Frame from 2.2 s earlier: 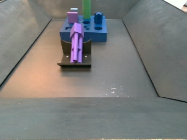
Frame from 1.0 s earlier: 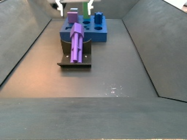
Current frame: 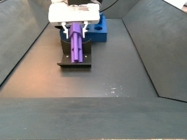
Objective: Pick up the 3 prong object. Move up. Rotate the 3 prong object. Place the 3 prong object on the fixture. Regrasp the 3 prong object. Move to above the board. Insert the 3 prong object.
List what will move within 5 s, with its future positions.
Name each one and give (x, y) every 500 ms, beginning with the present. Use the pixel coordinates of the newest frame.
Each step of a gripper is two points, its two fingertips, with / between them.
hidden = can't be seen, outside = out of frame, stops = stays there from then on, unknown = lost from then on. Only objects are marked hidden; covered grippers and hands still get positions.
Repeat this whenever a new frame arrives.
purple 3 prong object: (76, 42) (70, 32) (64, 20) (55, 6) (46, 1) hidden hidden hidden hidden hidden hidden
gripper: (72, 39)/(81, 39) (66, 30)/(76, 29) (59, 17)/(70, 16) outside outside outside outside outside outside outside outside

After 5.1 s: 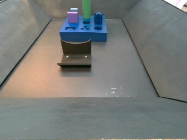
purple 3 prong object: hidden hidden hidden (93, 0) (92, 0) (90, 1) (88, 1) (88, 4) (88, 6) (87, 9) (86, 12)
gripper: outside outside outside outside outside outside outside outside outside outside outside/(91, 3)

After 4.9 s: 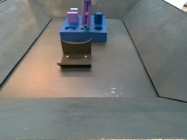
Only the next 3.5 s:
purple 3 prong object: (87, 11) (85, 13) (86, 15) (86, 16) stops
gripper: outside/(91, 2) (86, 2)/(90, 6) (86, 4)/(90, 8) (87, 8)/(91, 12) (87, 8)/(91, 12) (86, 8)/(90, 11) (88, 10)/(92, 13) (86, 9)/(90, 12)

